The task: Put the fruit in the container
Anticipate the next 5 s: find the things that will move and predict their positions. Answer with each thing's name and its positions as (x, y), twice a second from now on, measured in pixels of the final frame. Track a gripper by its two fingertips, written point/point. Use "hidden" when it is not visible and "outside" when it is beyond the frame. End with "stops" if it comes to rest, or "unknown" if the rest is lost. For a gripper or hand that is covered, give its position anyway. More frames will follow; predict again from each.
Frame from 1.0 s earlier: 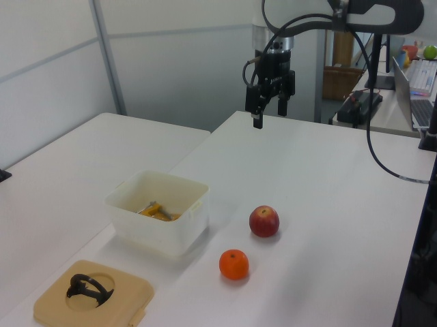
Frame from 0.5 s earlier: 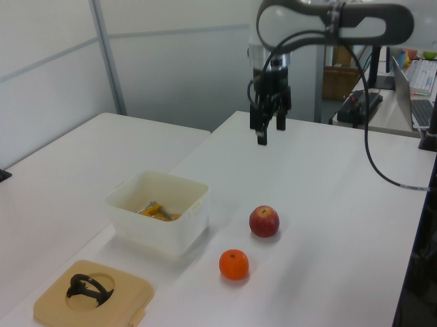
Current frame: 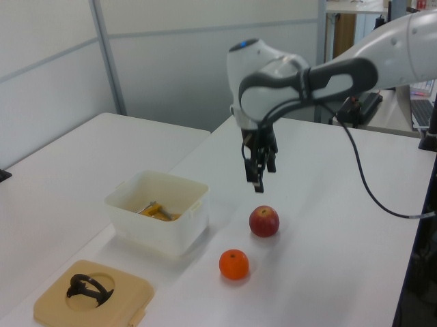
red apple: (264, 221) (264, 221) (264, 221) (252, 194) (221, 166) (189, 203) (169, 219) (164, 225) stops
orange: (234, 264) (234, 264) (234, 264) (234, 264) (234, 264) (234, 264) (234, 264) (234, 264) (233, 263) (222, 244) (190, 189)
gripper: (272, 171)/(260, 190) (270, 198)/(261, 219) (275, 211)/(268, 232) (269, 200)/(263, 219) (238, 155)/(228, 172) (200, 164)/(182, 180) (210, 186)/(191, 205) (231, 233)/(219, 257) (239, 251)/(230, 276) (231, 237)/(222, 257) (194, 175)/(180, 191)

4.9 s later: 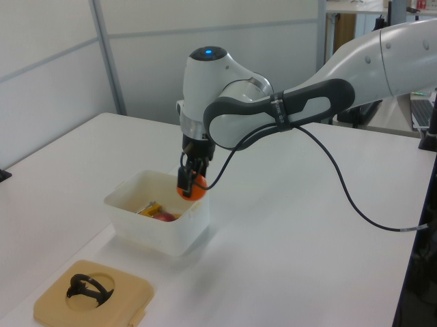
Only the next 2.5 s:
orange: (192, 186) (180, 207) (193, 210) stops
gripper: (200, 178)/(186, 194) (185, 175)/(166, 191) (214, 175)/(192, 193) (265, 150)/(244, 169) (283, 132)/(262, 148) (285, 131)/(264, 147)

